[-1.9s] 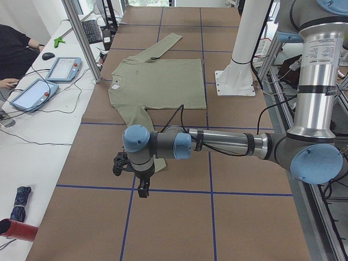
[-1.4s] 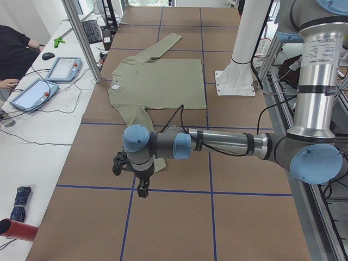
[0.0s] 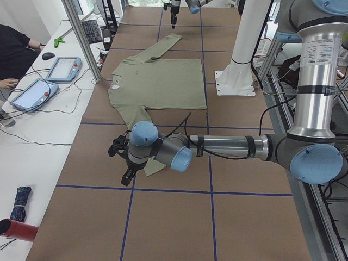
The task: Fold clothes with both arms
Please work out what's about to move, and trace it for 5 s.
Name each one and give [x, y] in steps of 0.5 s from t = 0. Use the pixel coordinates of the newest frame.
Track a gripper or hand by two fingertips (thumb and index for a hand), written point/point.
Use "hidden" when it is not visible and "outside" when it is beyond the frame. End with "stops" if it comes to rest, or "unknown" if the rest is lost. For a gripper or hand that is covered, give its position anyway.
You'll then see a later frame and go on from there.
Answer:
robot's right gripper: [174, 27]/[172, 24] [175, 35]/[174, 30] [176, 37]/[175, 32] [177, 37]/[176, 34] [177, 37]/[177, 36] [175, 33]/[175, 33] [161, 32]/[161, 32] [147, 39]/[147, 39] [133, 50]/[133, 50] [141, 67]/[141, 67] [143, 74]/[143, 73]

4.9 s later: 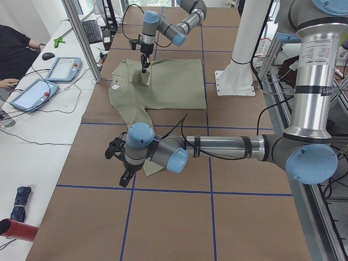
robot's left gripper: [126, 183]/[136, 166] [125, 183]/[135, 166] [125, 184]/[135, 167] [129, 176]/[135, 159] [146, 169]/[148, 153] [154, 172]/[152, 157] [154, 178]/[152, 163] [155, 177]/[154, 163] [155, 176]/[154, 164] [155, 173]/[154, 167] [154, 166]/[154, 166]
robot's right gripper: [144, 73]/[144, 73] [147, 80]/[146, 78] [150, 83]/[148, 77] [146, 67]/[147, 59] [147, 44]/[148, 36] [156, 27]/[155, 21] [162, 24]/[160, 18] stops

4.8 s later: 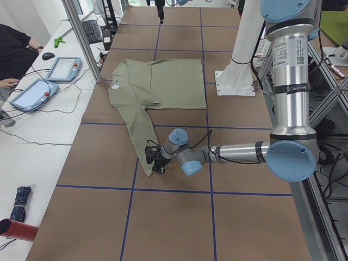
olive green long-sleeve shirt: [152, 95] [152, 93] [153, 91] [154, 88] [155, 84] stops
robot's left gripper: [154, 170]/[154, 169] [154, 153]/[154, 153] [140, 123]/[139, 123] [121, 90]/[121, 90] [131, 54]/[131, 54] [149, 47]/[148, 46] [155, 49]/[154, 49] [162, 51]/[160, 46] [162, 61]/[159, 51] [167, 76]/[166, 65] [172, 91]/[173, 80]
robot's right gripper: [162, 24]/[160, 18] [163, 24]/[161, 18] [170, 21]/[168, 15] [173, 19]/[171, 14] [173, 20]/[172, 14] [172, 20]/[171, 14] [172, 20]/[171, 15] [171, 20]/[170, 15] [170, 21]/[170, 15] [172, 30]/[172, 25] [182, 43]/[183, 38]

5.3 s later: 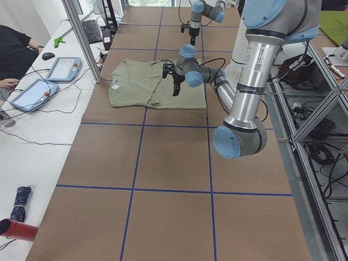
hand on the left: [15, 80]/[18, 81] [15, 80]/[18, 81] [15, 80]/[18, 81] [12, 86]/[13, 89] [8, 94]/[6, 99] [8, 95]/[5, 100] [8, 95]/[5, 100] [8, 95]/[5, 100] [6, 97]/[3, 103] [5, 100]/[2, 106] [5, 101]/[2, 106]
robot's left gripper: [174, 96]/[175, 84] [175, 95]/[175, 84] [175, 95]/[176, 84] [175, 95]/[176, 83] [175, 94]/[176, 82] [176, 93]/[176, 82] [176, 93]/[177, 82] [176, 93]/[176, 81] [181, 99]/[180, 87] [202, 101]/[199, 91] [204, 107]/[200, 98]
robot's right gripper: [191, 52]/[191, 47] [194, 57]/[195, 52] [198, 61]/[198, 55] [198, 64]/[198, 58] [199, 64]/[198, 58] [198, 64]/[198, 59] [198, 64]/[198, 60] [198, 61]/[198, 61] [196, 60]/[196, 60] stops

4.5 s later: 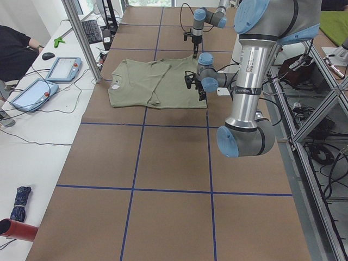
olive green long-sleeve shirt: [158, 84] [158, 84] [158, 84] [158, 84] [158, 83] [159, 82] [171, 79] [183, 77] [176, 79] [170, 79] [166, 79]
robot's left gripper: [203, 101]/[199, 91] [204, 108]/[200, 98] [204, 110]/[200, 101] [203, 109]/[201, 104] [202, 106]/[202, 106] [203, 101]/[203, 101] [212, 92]/[212, 91] [229, 80]/[229, 79] [216, 76]/[216, 76] [193, 78]/[193, 77] [171, 83]/[171, 82]
robot's right gripper: [195, 59]/[195, 58] [194, 58]/[194, 58] [193, 58]/[193, 58] [193, 57]/[193, 57] [193, 57]/[193, 57] [194, 54]/[194, 54] [205, 44]/[205, 44] [214, 36]/[214, 36] [198, 39]/[198, 39] [176, 39]/[176, 39] [161, 43]/[161, 43]

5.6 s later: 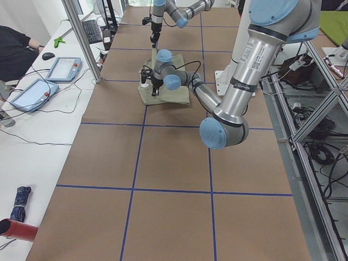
robot's left gripper: [153, 96]/[153, 96] [149, 97]/[149, 97] [147, 96]/[147, 96] [145, 98]/[144, 98] [141, 100]/[141, 99] [141, 100]/[141, 99] [142, 102]/[141, 94] [142, 101]/[141, 92] [145, 95]/[144, 86] stops
robot's right gripper: [154, 48]/[154, 48] [151, 49]/[151, 49] [148, 50]/[148, 50] [146, 50]/[147, 50] [145, 52]/[145, 52] [144, 52]/[145, 52] [144, 53]/[145, 52] [144, 53]/[147, 50] [161, 54]/[165, 50] [174, 57]/[177, 52] [176, 59]/[178, 57]

